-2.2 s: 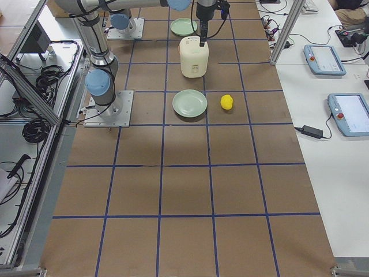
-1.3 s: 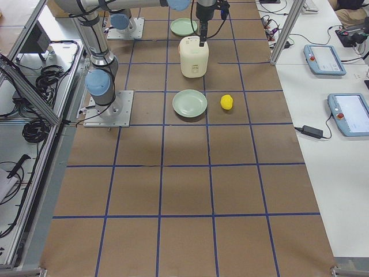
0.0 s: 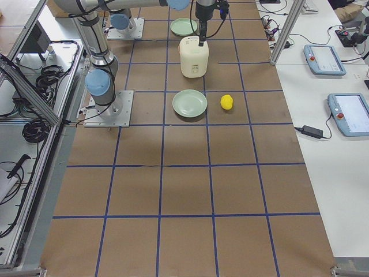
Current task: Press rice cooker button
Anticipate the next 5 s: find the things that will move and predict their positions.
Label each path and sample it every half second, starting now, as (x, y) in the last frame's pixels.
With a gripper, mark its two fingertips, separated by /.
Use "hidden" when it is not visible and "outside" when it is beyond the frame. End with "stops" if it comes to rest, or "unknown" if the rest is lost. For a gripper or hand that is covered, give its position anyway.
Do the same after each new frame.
robot's right gripper: (201, 34)/(201, 46) (201, 34)/(201, 45) (201, 34)/(201, 46) (200, 36)/(201, 48) (199, 36)/(199, 42) (196, 37)/(196, 37) (197, 41)/(197, 41) (197, 46)/(197, 46) (197, 51)/(197, 51) stops

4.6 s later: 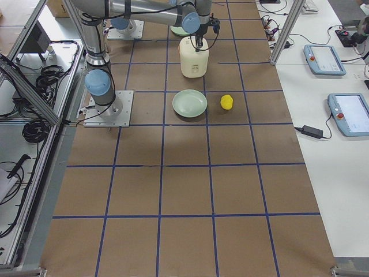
cream rice cooker lid: (194, 46) (194, 46) (193, 42) (193, 35) (193, 29) (193, 25) stops
robot's right gripper: (197, 51)/(197, 52) (197, 52)/(197, 52) (198, 48)/(198, 49) (203, 36)/(203, 42) (196, 33)/(197, 45) (195, 36)/(195, 48) (196, 37)/(196, 49) (197, 37)/(197, 49) (201, 36)/(201, 48) stops

